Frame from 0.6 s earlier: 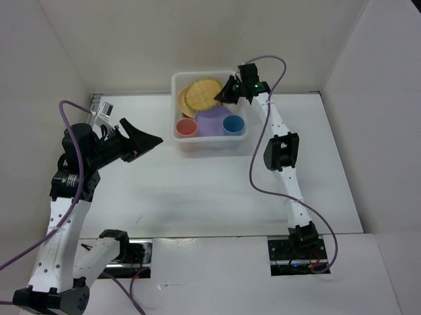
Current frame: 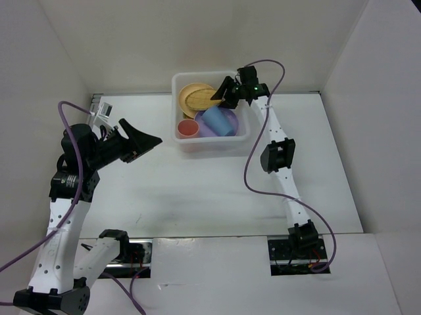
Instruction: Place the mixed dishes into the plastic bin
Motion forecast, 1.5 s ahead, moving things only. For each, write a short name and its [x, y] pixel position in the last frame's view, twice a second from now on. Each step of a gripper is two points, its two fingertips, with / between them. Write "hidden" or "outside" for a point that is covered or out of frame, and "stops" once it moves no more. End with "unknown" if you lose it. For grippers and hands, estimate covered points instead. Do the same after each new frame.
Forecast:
robot's left gripper: [153, 145]/[161, 139] [153, 146]/[161, 140] [154, 151]/[162, 147] [155, 155]/[162, 150]
robot's right gripper: [211, 99]/[219, 105] [217, 62]/[233, 71] [193, 84]/[216, 86] [238, 155]/[257, 153]

